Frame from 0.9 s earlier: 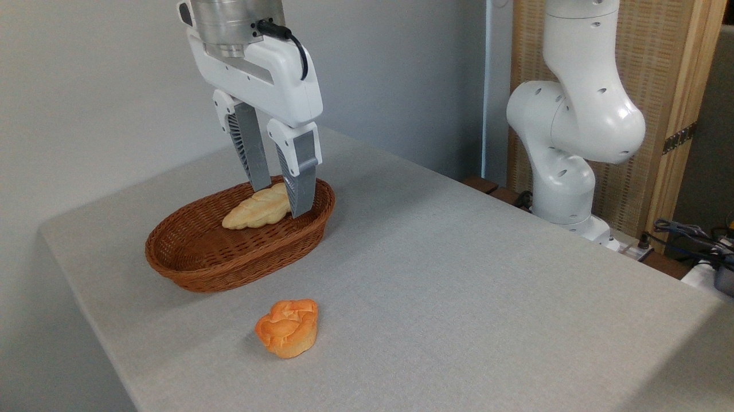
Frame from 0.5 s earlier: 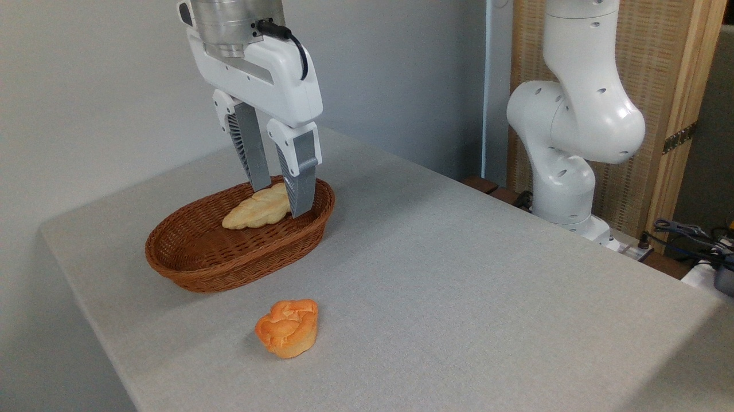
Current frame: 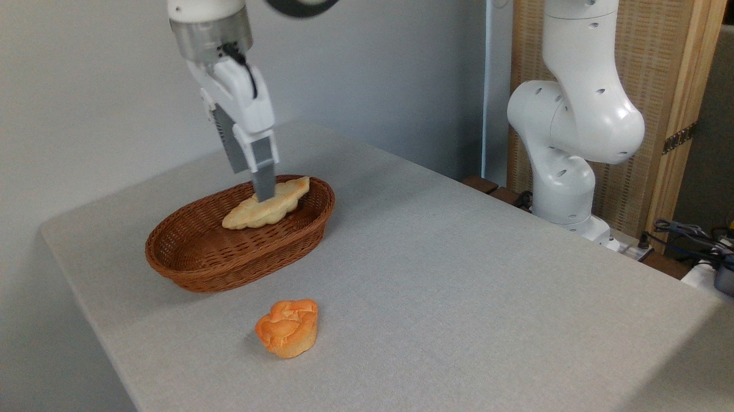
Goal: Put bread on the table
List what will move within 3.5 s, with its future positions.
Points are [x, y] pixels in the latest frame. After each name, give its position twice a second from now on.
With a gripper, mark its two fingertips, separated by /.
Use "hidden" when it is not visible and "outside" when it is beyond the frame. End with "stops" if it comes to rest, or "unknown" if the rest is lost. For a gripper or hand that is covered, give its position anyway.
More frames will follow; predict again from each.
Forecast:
pale oblong bread: [266, 205] [266, 205] [266, 205] [266, 205] [251, 198] [267, 195] [341, 233] [370, 266]
robot gripper: [241, 172]/[266, 200] [270, 187]/[282, 208] [268, 195]/[281, 216] [274, 205]/[282, 221] [255, 194]/[265, 208] [267, 187]/[279, 200] [320, 213]/[332, 228] [311, 209]/[330, 231]

